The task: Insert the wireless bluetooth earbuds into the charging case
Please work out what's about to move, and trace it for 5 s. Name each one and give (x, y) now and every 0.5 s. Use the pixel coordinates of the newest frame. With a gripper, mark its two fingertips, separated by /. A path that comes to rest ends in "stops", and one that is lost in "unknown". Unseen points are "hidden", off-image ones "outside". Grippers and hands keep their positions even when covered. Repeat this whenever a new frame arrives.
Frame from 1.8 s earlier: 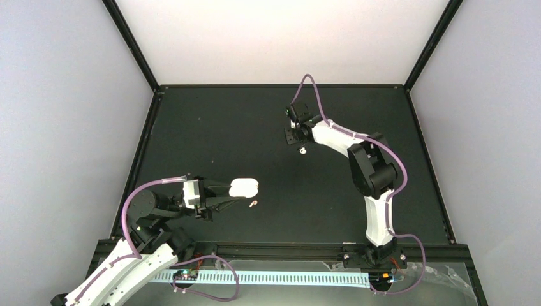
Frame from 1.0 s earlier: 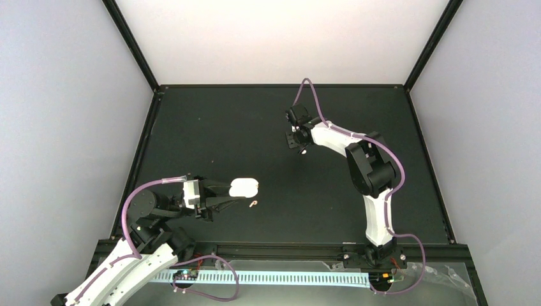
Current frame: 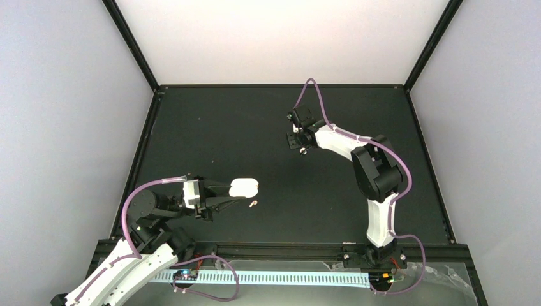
white earbud: (303, 150) (303, 150) (303, 150) (303, 150) (303, 150) (303, 150) (303, 150) hidden hidden hidden (292, 160)
right gripper: (293, 148)/(302, 153) (294, 150)/(302, 155) (295, 151)/(301, 157) (294, 151)/(300, 157) (292, 151)/(299, 158) (294, 151)/(299, 158) (296, 152)/(301, 158) (299, 153)/(302, 159) (304, 154)/(308, 161) (306, 149)/(308, 156) (294, 157)/(294, 163)

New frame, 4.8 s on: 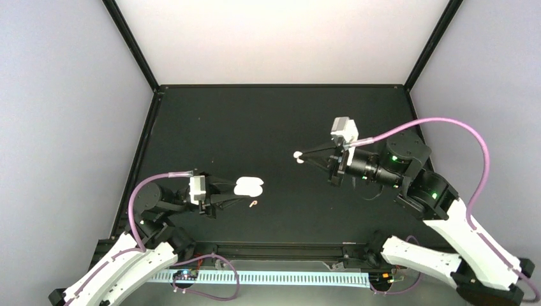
white earbud: (298, 156) (280, 167) (261, 177) (245, 187) hidden hidden hidden hidden hidden hidden hidden
right gripper: (300, 153)/(300, 159) (282, 164)/(282, 170) (263, 175)/(263, 181) (247, 184)/(247, 190) (249, 186)/(249, 192) (252, 188)/(251, 194) (254, 189)/(254, 195) (261, 189)/(259, 194) (265, 182)/(260, 198) (260, 182)/(256, 200) (256, 187)/(254, 199)

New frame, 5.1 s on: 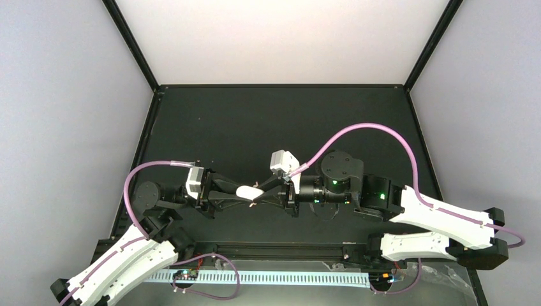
white charging case: (249, 193) (254, 184) (304, 150) (314, 145) (313, 142) hidden hidden (313, 142) stops
cream charging case: hidden hidden hidden (207, 188) (207, 188) (207, 188) (207, 188) (207, 188) (207, 188) (213, 188) (232, 184)
left gripper: (249, 188)/(250, 200) (254, 169)/(255, 205) (219, 147)/(242, 170) (210, 149)/(236, 169) (210, 149)/(237, 169) (212, 149)/(238, 168) (224, 167)/(237, 165) (209, 177)/(223, 175) (202, 185)/(216, 182) (207, 188)/(222, 183) (225, 185)/(240, 182)
right gripper: (255, 188)/(254, 199) (260, 180)/(258, 191) (307, 147)/(303, 155) (317, 140)/(313, 148) (316, 136)/(311, 144) (313, 134)/(307, 144) (286, 156)/(282, 164) (289, 168)/(285, 173) (290, 173)/(286, 178) (290, 174)/(286, 179) (294, 174)/(290, 179)

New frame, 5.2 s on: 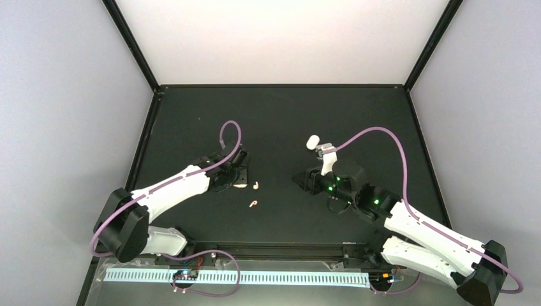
cream charging case: (240, 182) (273, 190) (277, 194) (278, 194) (278, 194) (278, 194) hidden hidden hidden (282, 190) (290, 180)
left gripper: (232, 183)/(248, 181) (265, 188)/(280, 192) (270, 192)/(286, 196) (268, 187)/(274, 194) (239, 182)/(236, 201) (237, 182)/(232, 202) (239, 181)/(234, 201) (239, 181)/(234, 201) (242, 181)/(236, 201) (247, 182)/(239, 201) (276, 176)/(267, 194)
right gripper: (296, 174)/(292, 179) (308, 180)/(304, 185) (311, 181)/(308, 186) (303, 183)/(300, 190) (278, 183)/(279, 198) (262, 180)/(268, 194) (267, 187)/(271, 201) (266, 192)/(273, 205) (269, 193)/(278, 205) (278, 188)/(284, 200) (291, 175)/(286, 187)

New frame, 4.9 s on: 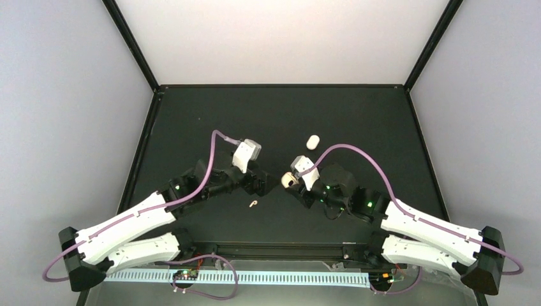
cream charging case: (289, 180) (292, 177) (292, 176) (292, 176) (286, 175) (261, 166) (257, 170) (257, 177) stops
left gripper: (275, 177)/(265, 194) (281, 173)/(278, 191) (284, 172)/(281, 189) (287, 172)/(285, 187) (283, 170)/(282, 183) (259, 163)/(262, 172) (255, 167)/(258, 176) (254, 173)/(257, 183) stops
right gripper: (291, 176)/(286, 187) (293, 173)/(287, 185) (292, 173)/(287, 185) (292, 173)/(287, 186) (290, 171)/(284, 185) (282, 159)/(272, 179) (272, 162)/(265, 179) (262, 168)/(260, 180) stops

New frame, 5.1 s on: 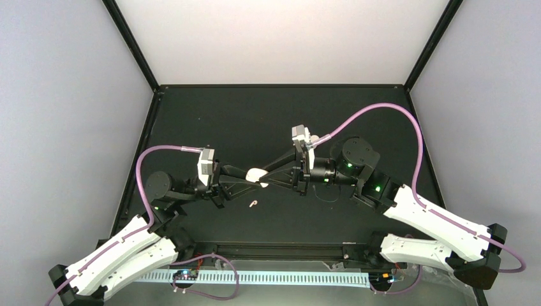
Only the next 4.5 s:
cream charging case: (257, 177) (257, 176) (256, 176) (249, 177) (234, 180) (225, 185) stops
left gripper: (256, 173)/(259, 184) (256, 174)/(258, 185) (255, 176)/(258, 185) (248, 178)/(251, 187) (235, 182)/(238, 191) (225, 187)/(229, 196) stops
right gripper: (261, 168)/(260, 179) (263, 162)/(260, 175) (267, 154)/(262, 170) (273, 151)/(265, 167) (274, 159)/(266, 173) (255, 187)/(257, 201) (250, 191)/(253, 204) (248, 192)/(254, 204) (249, 194)/(255, 203) (253, 197)/(258, 203)

